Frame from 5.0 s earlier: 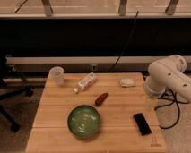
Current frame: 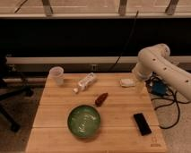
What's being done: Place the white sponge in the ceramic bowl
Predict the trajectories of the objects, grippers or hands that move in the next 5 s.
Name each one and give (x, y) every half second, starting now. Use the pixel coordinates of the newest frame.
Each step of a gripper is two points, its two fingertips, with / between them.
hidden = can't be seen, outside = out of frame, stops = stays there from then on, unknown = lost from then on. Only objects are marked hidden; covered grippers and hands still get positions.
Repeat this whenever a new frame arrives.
robot's right gripper: (136, 93)/(132, 75) (135, 92)/(131, 74) (134, 91)/(129, 74) (133, 91)/(128, 75) (132, 91)/(128, 75) (131, 91)/(127, 76) (130, 92)/(126, 76) (129, 92)/(125, 77) (128, 91)/(125, 77) (127, 91)/(124, 77) (126, 92)/(123, 77)

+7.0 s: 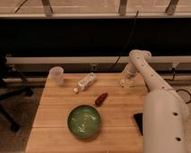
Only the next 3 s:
robot's right gripper: (124, 91)/(121, 77) (127, 91)/(124, 78) (128, 91)/(126, 78) (127, 90)/(125, 81) (126, 88)/(125, 85) (126, 86)/(125, 85) (125, 84)/(125, 83)

